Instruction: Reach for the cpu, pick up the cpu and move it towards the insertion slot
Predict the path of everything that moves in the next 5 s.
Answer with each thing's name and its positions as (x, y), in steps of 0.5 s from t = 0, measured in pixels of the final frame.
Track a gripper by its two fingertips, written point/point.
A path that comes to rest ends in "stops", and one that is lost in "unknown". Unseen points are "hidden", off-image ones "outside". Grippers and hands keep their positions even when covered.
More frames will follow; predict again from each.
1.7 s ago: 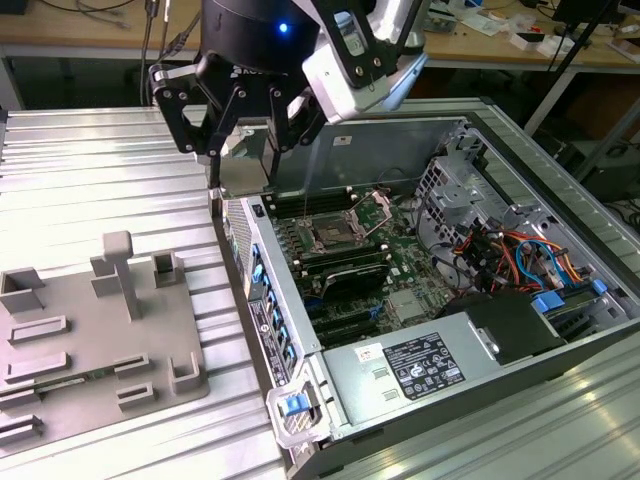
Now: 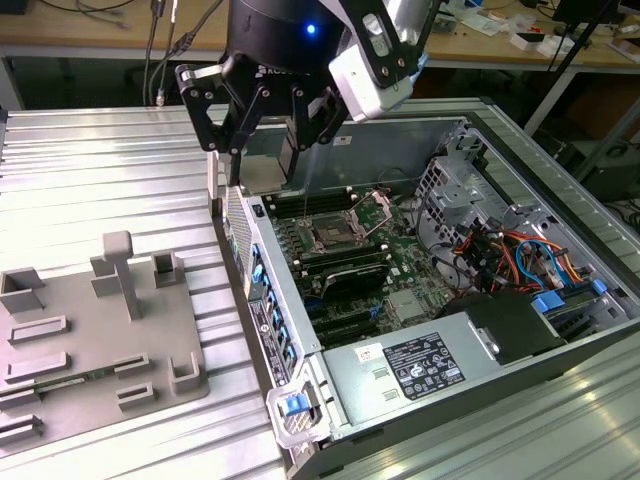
square silver CPU: (261, 174) (267, 173) (274, 173) (280, 171) (285, 169) (289, 166) (294, 164) (301, 161) (310, 159) (318, 157) (325, 156)
gripper: (276, 186)/(230, 192) (281, 186)/(236, 191) (287, 185)/(242, 190) (294, 184)/(250, 190) (299, 184)/(255, 189) (306, 181)/(263, 186) (307, 174)/(264, 179) (313, 171)/(272, 176) (320, 170)/(280, 174) (327, 169)/(288, 173) (335, 167)/(296, 172)

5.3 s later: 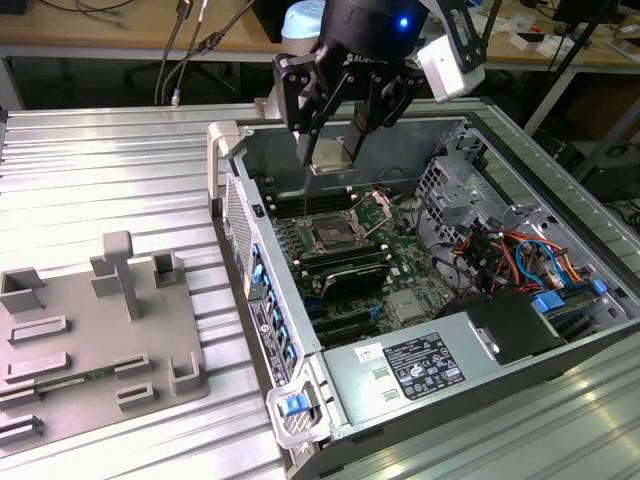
square silver CPU: (329, 156) (333, 152) (337, 148) (339, 145) (341, 141) (344, 137) (349, 133) (353, 128) (358, 124) (363, 121) (368, 118)
gripper: (339, 166)/(300, 170) (345, 161)/(307, 165) (346, 158)/(309, 162) (348, 153)/(311, 157) (349, 150)/(313, 153) (352, 147)/(316, 150) (356, 144)/(320, 147) (361, 137)/(326, 140) (365, 134)/(331, 136) (370, 130)/(337, 132) (374, 127)/(342, 129)

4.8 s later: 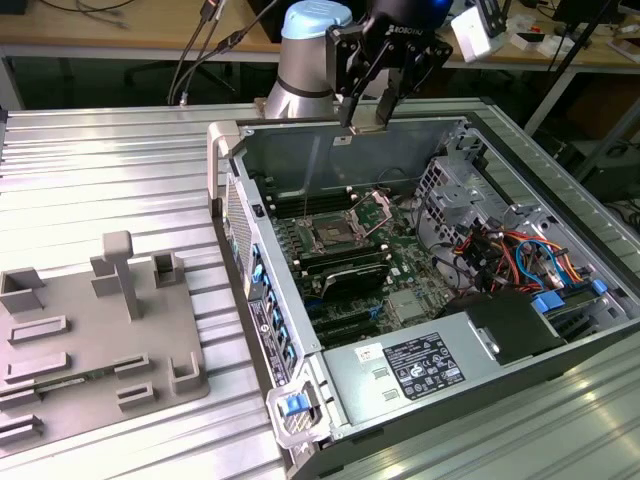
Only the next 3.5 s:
square silver CPU: (366, 119) (371, 117) (379, 114) (385, 112) (390, 110) (390, 107) (387, 105) (381, 102)
gripper: (373, 128)/(340, 130) (377, 126)/(346, 127) (383, 123)/(352, 125) (390, 120)/(359, 122) (395, 118)/(365, 119) (396, 116)/(367, 117) (392, 112)/(363, 113) (387, 111)/(357, 112)

